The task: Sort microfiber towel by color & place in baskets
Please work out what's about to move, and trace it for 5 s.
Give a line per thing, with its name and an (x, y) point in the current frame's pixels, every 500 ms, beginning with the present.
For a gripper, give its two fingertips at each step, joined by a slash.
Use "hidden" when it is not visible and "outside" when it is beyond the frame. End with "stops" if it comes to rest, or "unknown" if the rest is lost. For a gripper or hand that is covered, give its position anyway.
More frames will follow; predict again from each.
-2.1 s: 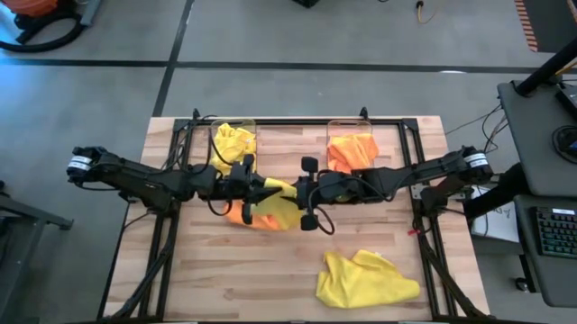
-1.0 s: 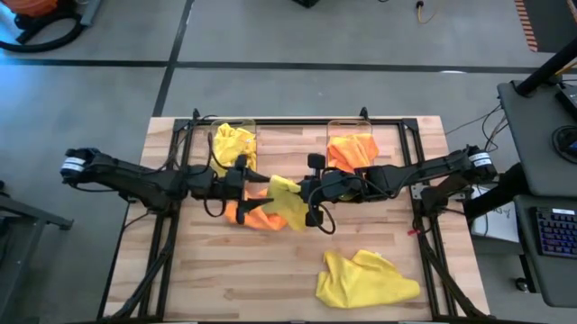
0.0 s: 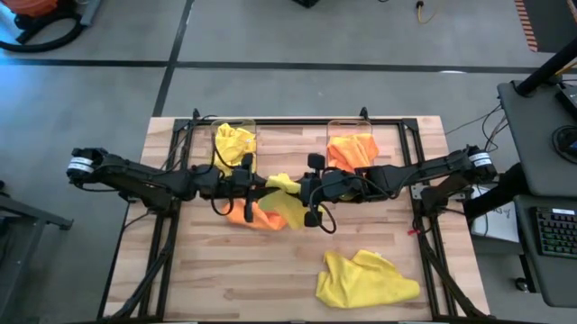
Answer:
yellow microfiber towel: (283, 202) (274, 184) (243, 147) (235, 139) (233, 138) (235, 144) (237, 150) (237, 154) stops
robot's left gripper: (281, 186)/(281, 186) (263, 164)/(263, 165) (230, 129)/(230, 129) (220, 119)/(220, 119) (205, 112)/(205, 112) (223, 121)/(223, 121) (239, 135)/(239, 135) (241, 150)/(241, 150) (237, 152)/(237, 152) (233, 153)/(233, 153) (232, 153)/(232, 154)
robot's right gripper: (287, 191)/(288, 185) (298, 181)/(302, 164) stops

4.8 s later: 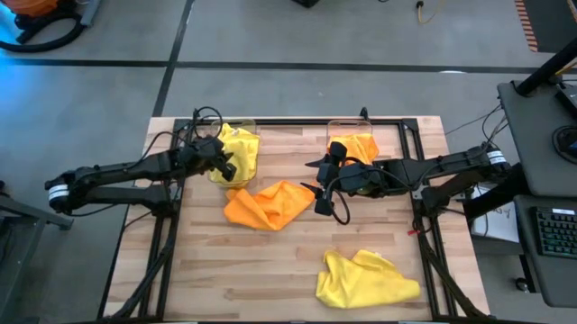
robot's left gripper: (232, 153)/(232, 153) (230, 152)/(232, 153) (225, 150)/(234, 157) (221, 145)/(231, 156) (235, 153)/(237, 158) (230, 153)/(230, 153) (228, 158)/(228, 158) (229, 159)/(229, 159) (228, 152)/(228, 152) (237, 151)/(237, 151) (249, 178)/(249, 178)
robot's right gripper: (302, 182)/(306, 166) (292, 174)/(296, 159) (275, 151)/(278, 141) (267, 147)/(269, 142) (273, 147)/(274, 144) (274, 151)/(275, 148) (276, 152)/(276, 150) (276, 152)/(276, 150) (276, 152)/(277, 150) (287, 180)/(287, 177) (289, 204)/(290, 201)

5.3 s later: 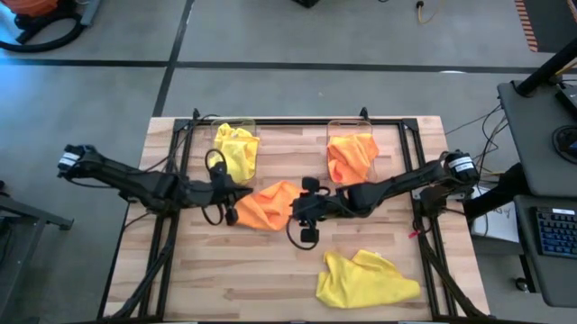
orange microfiber towel: (270, 206) (270, 206) (270, 206) (269, 207) (269, 209) (279, 208) (297, 186) (325, 159) (349, 146) (355, 145) (351, 152)
robot's right gripper: (289, 215)/(290, 206) (286, 219)/(288, 207) (273, 217)/(276, 206) (276, 216)/(279, 206) (275, 210)/(275, 210) (285, 194)/(285, 194) (302, 173)/(302, 173) (337, 140)/(337, 140) (367, 116)/(367, 116) (369, 115)/(369, 115) (353, 131)/(353, 131)

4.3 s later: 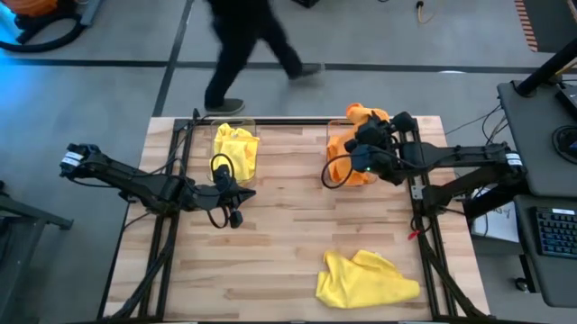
orange microfiber towel: (356, 142) (353, 149) (349, 156) stops
robot's left gripper: (256, 193)/(256, 193) (256, 193)/(256, 193) (256, 193)/(256, 193) (256, 193)/(256, 193) (255, 193)/(255, 193) (256, 193)/(256, 193) (266, 200)/(266, 200) (284, 196)/(284, 196) (306, 180)/(306, 180) (316, 175)/(316, 175) (318, 178)/(318, 178)
robot's right gripper: (371, 112)/(371, 112) (362, 124)/(362, 124) (343, 138)/(343, 138) (344, 150)/(344, 150) (346, 156)/(346, 156) (353, 159)/(353, 159) (349, 159)/(351, 158) (344, 162)/(352, 157) (348, 158)/(358, 151) (351, 162)/(361, 154) (349, 168)/(364, 155)

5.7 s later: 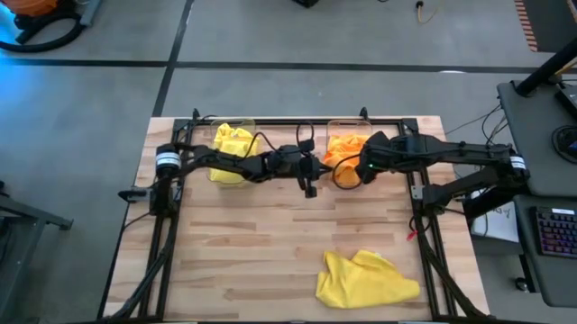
robot's left gripper: (332, 170)/(332, 170) (331, 164)/(331, 164) (331, 166)/(331, 166) (331, 167)/(331, 167) (331, 167)/(331, 167) (331, 164)/(331, 164) (325, 159)/(325, 159) (306, 155)/(306, 155) (267, 154)/(267, 154) (261, 154)/(261, 154) (261, 156)/(261, 156)
robot's right gripper: (367, 162)/(382, 152) (388, 156)/(398, 151) (383, 158)/(386, 157) (359, 155)/(362, 153) (348, 160)/(351, 158) (348, 167)/(351, 165) (349, 167)/(352, 165) (350, 163)/(354, 160) (352, 158)/(361, 152) (337, 159)/(340, 156) (336, 167)/(337, 167)

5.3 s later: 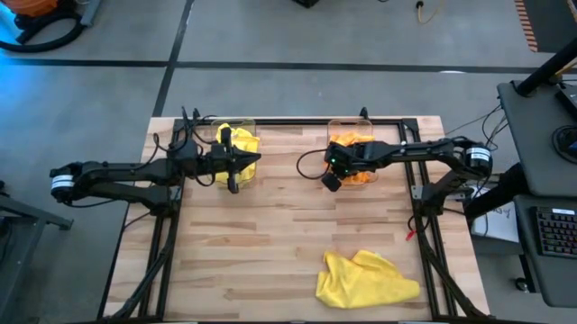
yellow microfiber towel: (363, 282) (363, 282) (363, 282) (363, 282) (363, 282) (363, 282) (358, 276) (344, 263) (331, 250) (318, 234) (305, 218)
robot's left gripper: (261, 156)/(261, 156) (261, 156)/(261, 156) (264, 158)/(264, 158) (271, 176)/(271, 176) (269, 192)/(269, 192) (267, 208)/(267, 208) (268, 210)/(268, 210) (268, 210)/(268, 210) (264, 184)/(264, 184) (263, 176)/(264, 187) (276, 180)/(278, 194)
robot's right gripper: (335, 169)/(335, 169) (337, 165)/(337, 165) (342, 157)/(342, 157) (339, 202)/(339, 202) (352, 248)/(352, 245) (347, 269)/(348, 256) (345, 267)/(345, 261) (340, 260)/(340, 260) (317, 241)/(317, 241) (297, 199)/(297, 199) (291, 189)/(291, 189)

